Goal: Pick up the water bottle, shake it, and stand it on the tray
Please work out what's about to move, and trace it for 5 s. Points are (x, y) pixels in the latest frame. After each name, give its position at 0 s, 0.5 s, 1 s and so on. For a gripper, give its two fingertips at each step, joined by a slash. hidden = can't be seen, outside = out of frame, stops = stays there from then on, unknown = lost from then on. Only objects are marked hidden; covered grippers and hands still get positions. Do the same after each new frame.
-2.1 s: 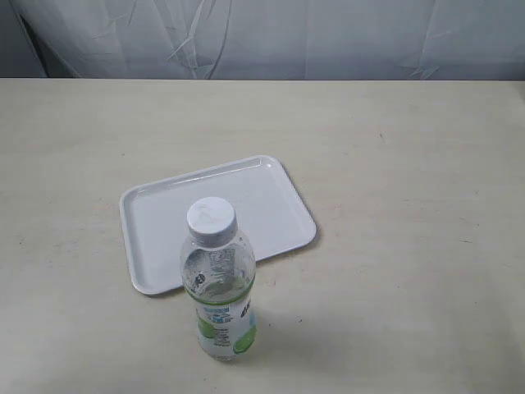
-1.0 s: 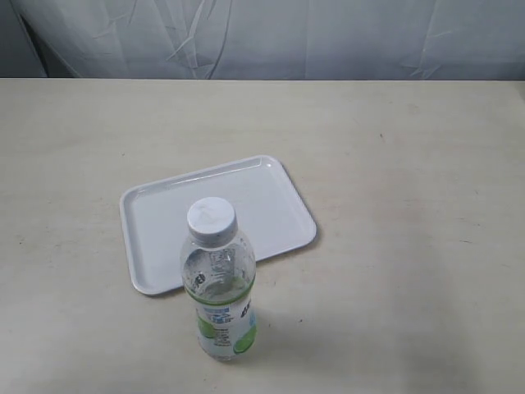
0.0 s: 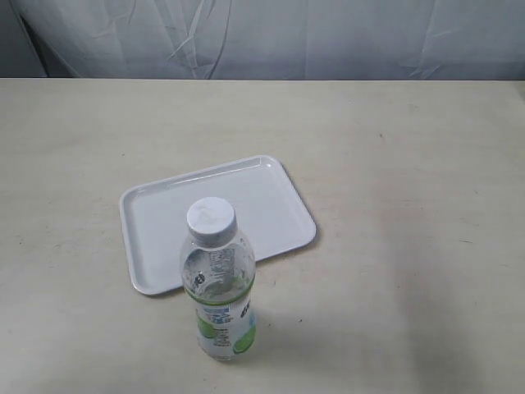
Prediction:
clear water bottle with white cap: (220, 286) (220, 286) (220, 286) (220, 286) (220, 286) (198, 291) (191, 292) (189, 293) (213, 203) (238, 117) (222, 122)
robot's right gripper: outside (426, 157)/(445, 143) (349, 241)/(377, 179) (278, 324)/(300, 254) (222, 305)/(245, 239) (178, 321)/(202, 256) (172, 343)/(195, 282) (176, 336)/(194, 288) (204, 166)/(236, 127) (212, 114)/(251, 84) (192, 111)/(232, 85)

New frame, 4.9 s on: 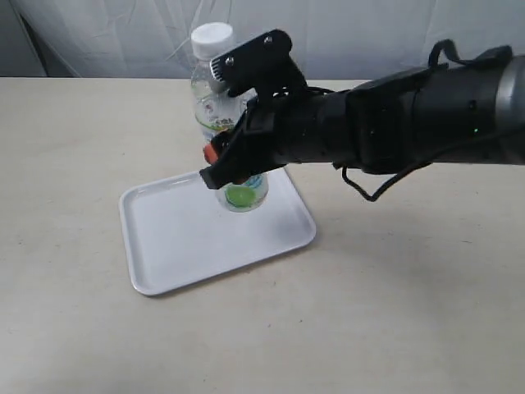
clear water bottle with white cap: (227, 123) (202, 116) (226, 105) (170, 110) (269, 78) (231, 104) (202, 131) (204, 159) (204, 169) stops
robot's right gripper: (207, 148)/(245, 121) (175, 151)/(213, 126) (204, 127)/(246, 108) (161, 135)/(204, 111) (177, 137)/(218, 111) (205, 131)/(247, 110) (187, 166)/(224, 141) (190, 194)/(225, 168) (185, 197)/(220, 171) stops

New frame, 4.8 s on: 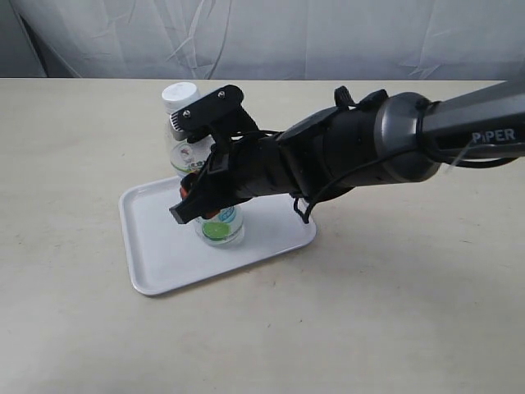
clear water bottle with white cap: (203, 170) (199, 174) (206, 179) stops
robot's right gripper: (185, 198)/(219, 171) (176, 205)/(216, 173) (162, 210)/(219, 164) (166, 149)/(231, 104) (169, 29)/outside (220, 80)/(306, 35) (351, 31)/(354, 30) outside outside outside outside

